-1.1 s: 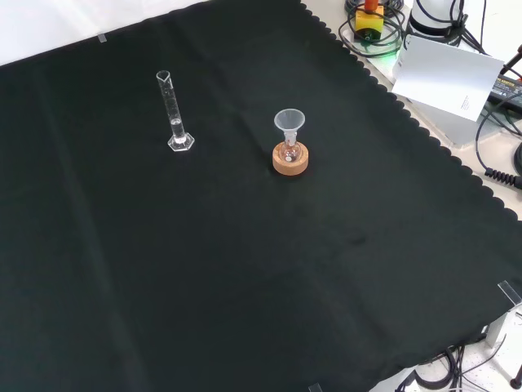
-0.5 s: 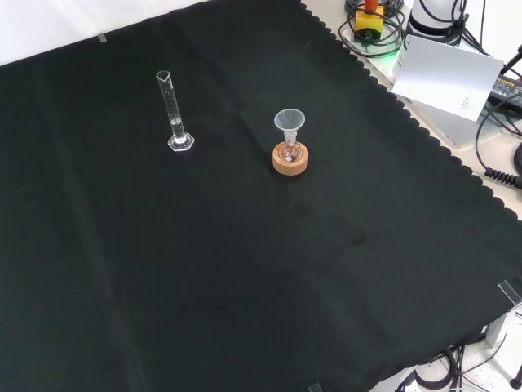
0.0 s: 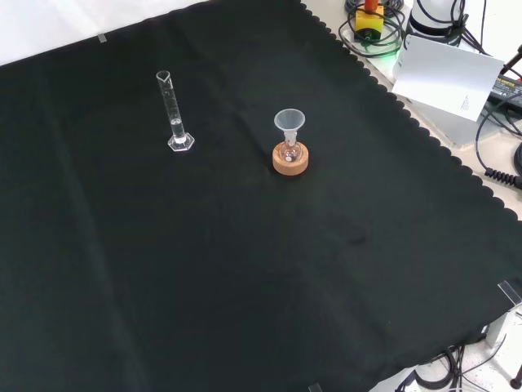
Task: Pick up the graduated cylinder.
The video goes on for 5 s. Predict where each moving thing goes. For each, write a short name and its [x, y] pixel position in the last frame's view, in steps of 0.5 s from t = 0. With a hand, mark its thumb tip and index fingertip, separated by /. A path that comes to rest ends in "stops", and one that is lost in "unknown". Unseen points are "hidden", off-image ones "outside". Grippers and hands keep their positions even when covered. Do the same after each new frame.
white five-fingered robot hand: outside outside outside outside outside [162, 64]/[115, 55] [173, 66]/[124, 59] [188, 78]/[137, 73] [189, 86]/[139, 83] [188, 93]/[141, 92] [188, 100]/[143, 100]

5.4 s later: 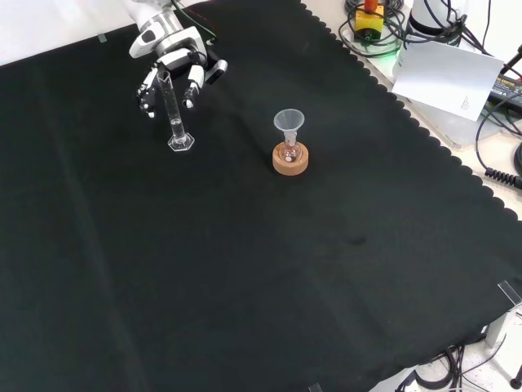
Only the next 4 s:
clear graduated cylinder: [174, 112] [174, 112] [174, 112] [174, 112] [173, 112] [171, 111] [173, 104] [178, 95] [188, 87]
white five-fingered robot hand: [187, 105]/[144, 107] [187, 109]/[145, 111] [187, 113]/[146, 114] [185, 114]/[149, 117] [183, 114]/[153, 118] [180, 113]/[160, 118] [181, 109]/[162, 113] [187, 102]/[167, 105] [199, 93]/[178, 96]

